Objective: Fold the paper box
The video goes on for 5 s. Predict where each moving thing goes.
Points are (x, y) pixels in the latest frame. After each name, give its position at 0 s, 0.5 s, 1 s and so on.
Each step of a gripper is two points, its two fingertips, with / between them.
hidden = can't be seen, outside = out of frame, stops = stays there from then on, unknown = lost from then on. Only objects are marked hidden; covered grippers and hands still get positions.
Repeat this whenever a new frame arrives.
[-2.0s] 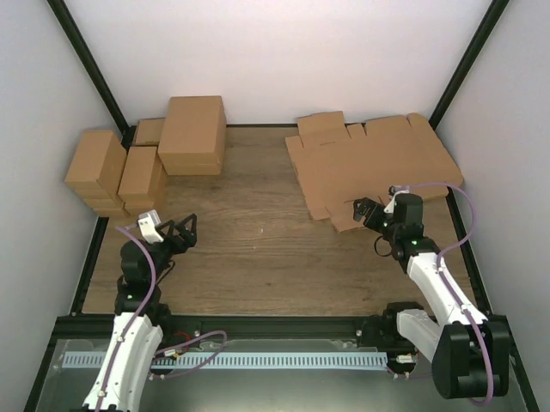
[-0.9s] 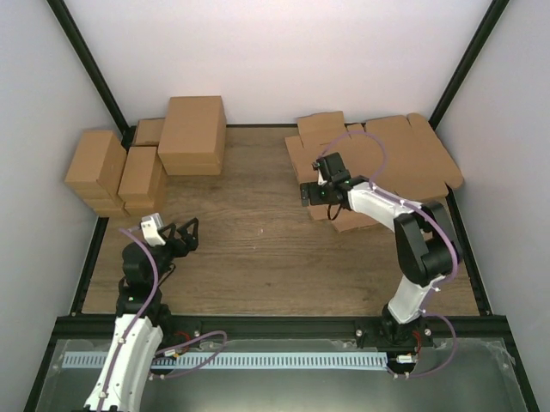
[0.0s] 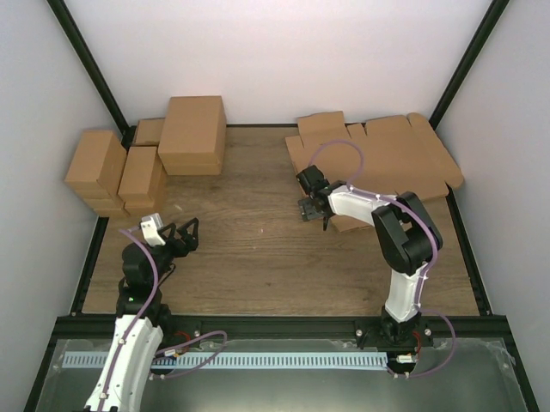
robot's left gripper: (175, 224)/(197, 219) (175, 224)/(197, 219) (175, 224)/(197, 220) (175, 224)/(197, 220) (177, 224)/(199, 219) (208, 213)/(229, 210) (244, 188)/(265, 186) (250, 189)/(272, 186) (248, 188)/(270, 186) stops
robot's right gripper: (309, 210)/(334, 203) (308, 203)/(337, 196) (304, 200)/(331, 193) (306, 201)/(332, 194) (310, 194)/(336, 188) (314, 192)/(337, 188) (318, 192)/(342, 191) (316, 193)/(341, 193) (304, 198)/(331, 193) stops

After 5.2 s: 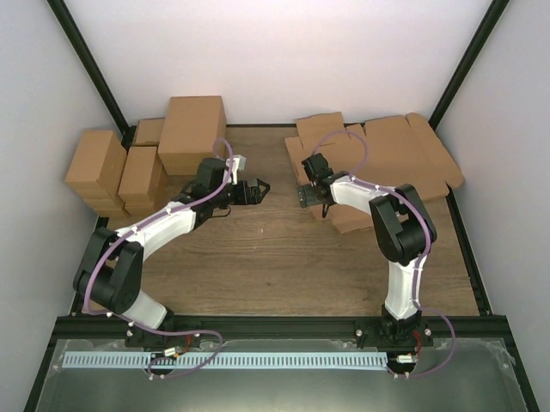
brown cardboard box blank: (370, 168) (372, 167) (373, 167) (378, 165) (364, 161) (307, 172) (295, 198) stops
robot's left gripper: (246, 187)/(269, 186) (246, 187)/(269, 186) (246, 187)/(269, 186) (245, 188)/(268, 187) (238, 182)/(261, 182) (203, 206)/(229, 200) (212, 254)/(233, 239) (222, 249)/(240, 234) (220, 244)/(239, 231) (221, 245)/(240, 231) (224, 254)/(241, 239)
robot's right gripper: (306, 197)/(333, 191) (316, 188)/(332, 186) (326, 193)/(337, 192) (326, 193)/(327, 193) (323, 161)/(323, 161) (268, 236)/(287, 227) (279, 222)/(303, 216) (299, 227)/(325, 229) (305, 240)/(328, 249) (310, 254)/(332, 266) (309, 258)/(311, 260)

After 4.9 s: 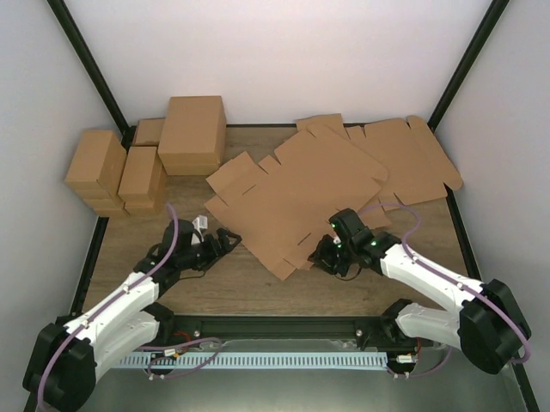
brown cardboard box blank: (295, 198) (294, 195) (294, 192) (294, 194) (295, 199) (291, 208) (293, 231) (302, 249) (291, 236) (286, 235) (283, 238)
robot's left gripper: (223, 252)/(241, 238) (231, 250)/(244, 231) (238, 242)/(246, 224) (242, 240)/(247, 228) (242, 233)/(242, 233) (228, 222)/(228, 222) (229, 238)/(230, 238) (225, 246)/(225, 246) (213, 230)/(213, 230) (215, 216)/(215, 216) (228, 200)/(228, 201)
robot's right gripper: (309, 258)/(314, 263) (306, 246)/(306, 247) (305, 246)/(306, 247) (305, 247)/(305, 248) (308, 257)/(314, 264) (301, 241)/(312, 243) (300, 222)/(310, 223) (294, 237)/(304, 238) (298, 246)/(308, 248) (294, 248)/(304, 250) (276, 255)/(286, 257)

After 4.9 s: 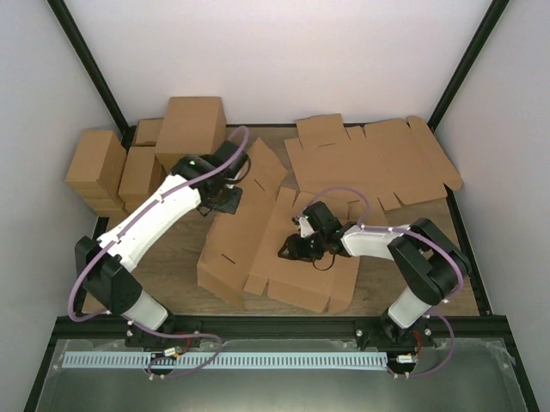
brown cardboard box blank: (281, 237) (292, 242) (288, 243) (274, 244) (271, 246) (272, 246) stops
robot's left gripper: (223, 202)/(223, 202) (246, 203)/(246, 204) (243, 201)/(243, 201) (238, 190)/(238, 190) (241, 203)/(241, 203) (245, 206)/(245, 207) (247, 209)/(247, 210) (247, 211)/(248, 212) (249, 214)/(251, 217) (258, 199)/(277, 220) (238, 178)/(261, 191)
robot's right gripper: (279, 255)/(288, 256) (275, 246)/(284, 247) (306, 201)/(324, 198) (301, 196)/(320, 189) (296, 198)/(316, 186) (296, 195)/(320, 177) (295, 194)/(312, 176) (293, 184)/(305, 169) (294, 185)/(296, 182) (292, 187)/(293, 186) (293, 190)/(293, 190)

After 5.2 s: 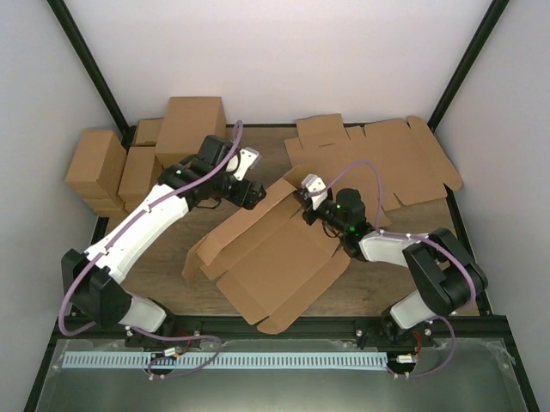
brown cardboard box blank: (271, 251) (270, 251) (270, 251) (269, 251) (268, 251) (268, 251) (268, 254) (267, 258) (265, 262) stops
robot's left gripper: (242, 183)/(264, 194) (251, 190)/(269, 201) (251, 190)/(270, 202) (255, 193)/(272, 205) (253, 195)/(268, 204) (254, 195)/(268, 205) (254, 198)/(268, 208) (251, 201)/(264, 211) (250, 202)/(264, 212) stops
robot's right gripper: (292, 190)/(292, 190) (287, 190)/(288, 190) (285, 190)/(286, 189) (285, 189)/(285, 189) (283, 195)/(286, 192) (296, 200)/(300, 197) (302, 197)/(302, 197) (303, 203)/(303, 203) (299, 209)/(299, 208) (294, 212)/(294, 212) (300, 216)/(300, 216)

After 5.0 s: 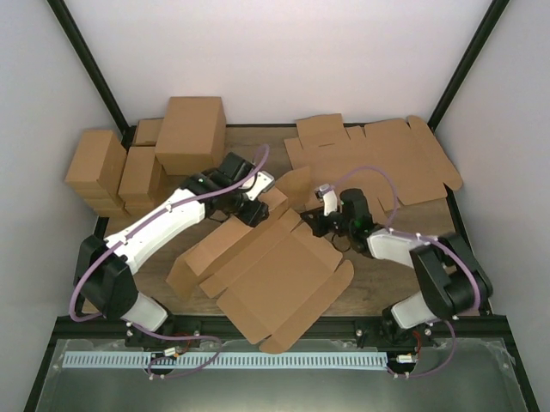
brown cardboard box blank: (266, 264) (269, 264) (274, 262) (282, 258) (291, 253) (292, 250) (291, 249) (288, 245) stops
robot's left gripper: (253, 206)/(266, 216) (257, 204)/(271, 215) (264, 199)/(277, 211) (281, 190)/(290, 200) (287, 184)/(296, 194) (287, 184)/(296, 192) (286, 184)/(295, 192) (286, 182)/(294, 190) (289, 179)/(296, 188) (299, 180)/(306, 191) (295, 186)/(303, 198)
robot's right gripper: (301, 215)/(301, 215) (289, 182)/(311, 169) (273, 167)/(294, 151) (280, 157)/(302, 140) (285, 152)/(306, 137) (285, 150)/(305, 137) (283, 150)/(302, 138) (284, 150)/(303, 136) (288, 148)/(307, 134) (301, 153)/(327, 140) (314, 158)/(340, 154)

